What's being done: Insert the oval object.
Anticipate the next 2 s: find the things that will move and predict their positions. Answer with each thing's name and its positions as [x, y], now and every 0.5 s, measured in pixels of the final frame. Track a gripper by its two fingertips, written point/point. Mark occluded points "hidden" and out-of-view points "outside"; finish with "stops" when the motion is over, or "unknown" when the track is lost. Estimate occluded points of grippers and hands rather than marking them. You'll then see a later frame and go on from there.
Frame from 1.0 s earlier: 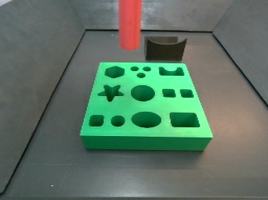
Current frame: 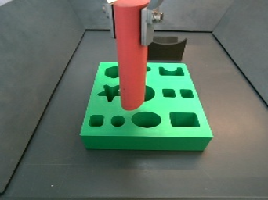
red oval peg: [132, 55] [137, 72] [137, 78] [142, 82] [147, 85]
robot gripper: [115, 38]/[146, 45] [121, 58]/[149, 68] [127, 63]/[143, 79] [136, 67]/[146, 83] [146, 71]/[149, 87]

